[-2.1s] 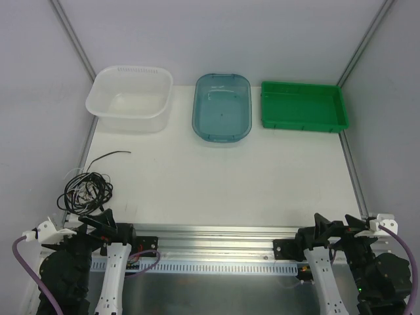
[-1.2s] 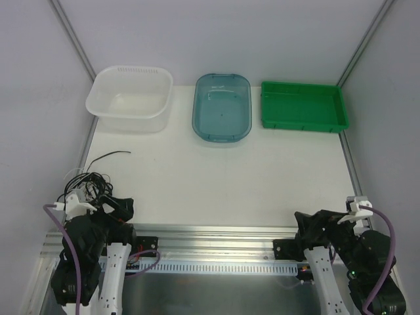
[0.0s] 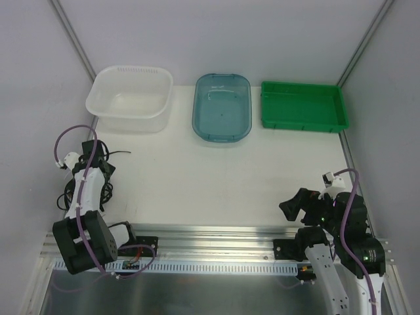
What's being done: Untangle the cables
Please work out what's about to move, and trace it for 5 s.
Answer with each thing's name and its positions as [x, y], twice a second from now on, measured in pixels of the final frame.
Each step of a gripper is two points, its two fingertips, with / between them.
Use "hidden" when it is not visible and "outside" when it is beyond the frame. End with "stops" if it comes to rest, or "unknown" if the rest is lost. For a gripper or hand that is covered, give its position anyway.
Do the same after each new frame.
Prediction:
black USB cable: [89, 188] [90, 188] [144, 186] [207, 187] [214, 193] [216, 194] [216, 194] [216, 190] [215, 179] [203, 172] [200, 178]
black USB cable: [87, 194] [89, 193] [144, 192] [208, 193] [216, 199] [217, 199] [217, 199] [222, 197] [238, 190] [250, 191] [246, 190]
tangled bundle of cables: [87, 192] [89, 192] [143, 191] [207, 193] [215, 199] [217, 199] [217, 199] [221, 197] [236, 190] [248, 191] [244, 191]
robot's left gripper: [92, 197]/[105, 177] [103, 192]/[114, 180] [153, 184]/[155, 183] [219, 197]/[221, 198] [219, 199]/[240, 211] [186, 194]/[210, 195] [184, 194]/[206, 194] [196, 190]/[198, 190] [176, 172]/[176, 172] [144, 144]/[144, 144] [153, 168]/[153, 168]
robot's right gripper: [281, 204]/[302, 206] [280, 204]/[300, 205] [280, 203]/[300, 204] [278, 200]/[297, 201] [275, 199]/[295, 201] [267, 193]/[286, 196] [239, 193]/[256, 191] [227, 194]/[237, 193] [249, 187]/[249, 187] [280, 191]/[284, 192] [259, 184]/[276, 184]

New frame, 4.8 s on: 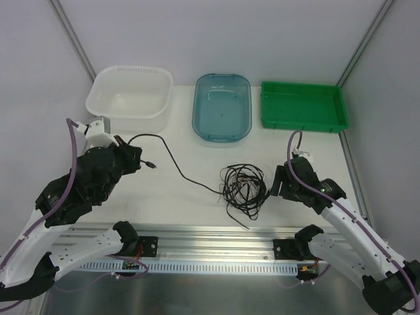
black USB cable: [196, 171] [205, 188] [202, 187] [205, 189] [210, 190] [215, 190] [222, 189] [228, 188] [228, 186] [224, 182] [208, 175]
black USB cable: [247, 190] [245, 190] [244, 190] [261, 192] [279, 195] [284, 197] [279, 198] [275, 199] [273, 198] [277, 197] [280, 195]
tangled bundle of cables: [245, 191] [243, 191] [243, 191] [257, 191] [272, 192] [276, 193] [272, 193] [268, 193] [266, 193] [270, 193] [273, 191]
robot's left gripper: [140, 148]/[140, 148] [154, 181]/[154, 181] [148, 182]/[149, 181] [126, 180]/[126, 179] [121, 182]/[122, 181] [145, 188]/[168, 187] [192, 183]/[212, 194] [230, 180]/[247, 195] [247, 196]/[249, 198] [230, 182]/[230, 182] [185, 170]/[185, 170]
robot's right gripper: [272, 189]/[290, 193] [239, 194]/[256, 188] [229, 208]/[243, 199] [258, 184]/[258, 184] [288, 173]/[289, 173] [270, 194]/[270, 194] [257, 195]/[258, 195] [252, 192]/[253, 192] [253, 190]/[253, 190] [262, 199]/[263, 198] [270, 197]/[271, 197]

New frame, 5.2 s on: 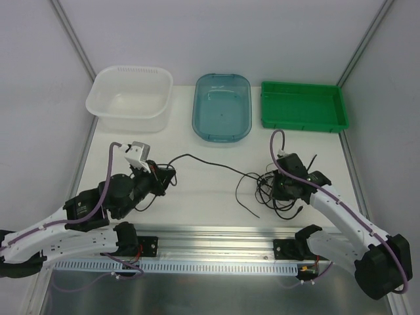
black USB cable: [198, 173] [189, 170] [189, 171] [188, 173] [177, 169] [170, 169] [169, 173] [172, 182] [175, 187] stops
black USB cable: [280, 194] [282, 195] [285, 196] [286, 196] [288, 194] [293, 191] [297, 188] [294, 191] stops
tangled bundle of cables: [273, 190] [274, 188] [275, 189] [275, 189] [276, 188] [282, 187] [287, 187] [284, 188] stops
robot's left gripper: [174, 169]/[174, 169] [136, 159]/[136, 159] [159, 160]/[160, 160] [167, 162]/[168, 163] [156, 158]/[157, 158] [116, 157]/[117, 156] [123, 153]/[123, 153] [132, 162]/[133, 162] [167, 166]/[188, 172] [239, 186]/[250, 207] [256, 201]/[260, 210]
robot's right gripper: [271, 196]/[272, 196] [278, 199]/[279, 200] [271, 196]/[287, 199] [268, 191]/[280, 194] [274, 190]/[275, 190] [312, 171]/[312, 171] [293, 177]/[305, 183] [280, 182]/[293, 186] [277, 188]/[290, 192] [280, 189]/[295, 193] [281, 188]/[296, 194]

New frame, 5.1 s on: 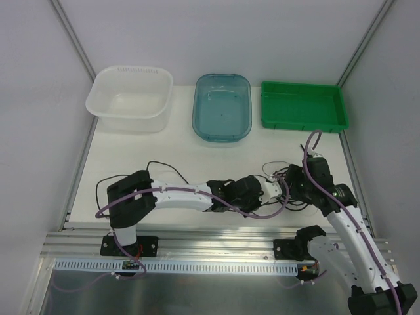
black USB cable: [175, 188] [175, 188] [164, 189] [142, 181] [125, 188] [109, 195] [96, 201] [96, 201] [98, 198] [107, 181] [118, 147]
robot's left gripper: [257, 206]/[258, 208] [256, 204]/[256, 204] [242, 191]/[242, 192] [202, 157]/[203, 157] [159, 167]/[160, 166] [135, 191]/[140, 186] [134, 183]/[153, 170] [100, 198]/[114, 178] [99, 202]/[107, 189] [107, 191]/[107, 191] [116, 135]/[116, 135]
robot's right gripper: [280, 188]/[295, 194] [275, 183]/[288, 189] [278, 184]/[279, 184] [283, 182]/[289, 185] [269, 176]/[287, 180] [259, 185]/[277, 186] [254, 189]/[272, 188] [249, 193]/[269, 191] [250, 195]/[270, 192] [249, 193]/[269, 189] [248, 190]/[268, 186]

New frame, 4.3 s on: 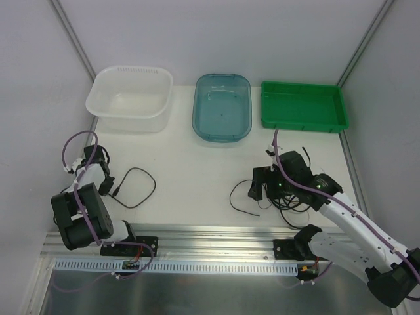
black USB cable: [103, 192] [115, 158] [126, 124] [138, 89] [145, 60] [137, 89] [136, 95] [135, 98] [134, 101] stops
black USB cable: [288, 195] [288, 195] [288, 195] [288, 195] [288, 195] [288, 195] [288, 195] [288, 195] [288, 195] [280, 197] [246, 195]
tangled bundle of cables: [280, 192] [280, 192] [280, 192] [280, 192] [280, 192] [280, 192] [280, 192] [279, 192] [279, 192] [273, 193] [248, 193]
robot's left gripper: [105, 193]/[105, 192] [112, 158]/[112, 157] [117, 64]/[118, 63] [140, 29]/[140, 28] [139, 6]/[139, 6] [131, 43]/[131, 43] [116, 64]/[118, 63] [115, 85]/[134, 75] [174, 137]/[194, 138] [185, 195]/[203, 196] [183, 196]/[201, 195]
robot's right gripper: [249, 194]/[269, 190] [248, 190]/[268, 187] [248, 190]/[269, 186] [248, 190]/[269, 187] [250, 192]/[271, 189] [251, 193]/[272, 190] [251, 193]/[273, 190] [259, 190]/[282, 188] [275, 196]/[296, 201] [263, 200]/[265, 200] [217, 189]/[228, 186]

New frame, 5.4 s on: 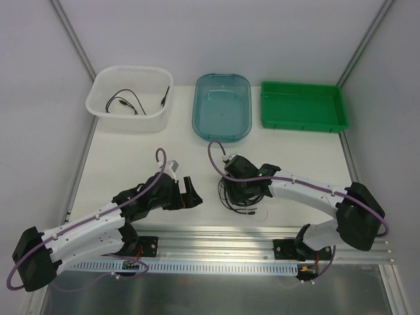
black USB cable: [241, 195] [241, 196] [241, 194] [231, 146] [242, 163] [249, 166] [256, 169] [261, 171] [263, 171] [282, 169] [296, 171]
tangled bundle of cables: [243, 194] [243, 194] [243, 193] [234, 172] [236, 179] [238, 181] [240, 183] [241, 184] [241, 184] [212, 181] [181, 177]
robot's left gripper: [183, 202]/[201, 200] [181, 201]/[201, 198] [182, 200]/[202, 197] [187, 189]/[207, 187] [187, 188]/[206, 186] [208, 186]/[226, 190] [204, 181]/[224, 184] [210, 178]/[231, 180] [220, 180]/[240, 182] [213, 180]/[214, 180] [143, 171]/[143, 171]
robot's right gripper: [231, 200]/[241, 196] [231, 203]/[235, 201] [229, 189]/[229, 189] [238, 142]/[238, 142] [239, 182]/[239, 182] [238, 173]/[238, 173] [257, 155]/[257, 155] [268, 164]/[268, 164] [269, 164]/[269, 164] [279, 164]/[279, 164] [308, 161]/[308, 161]

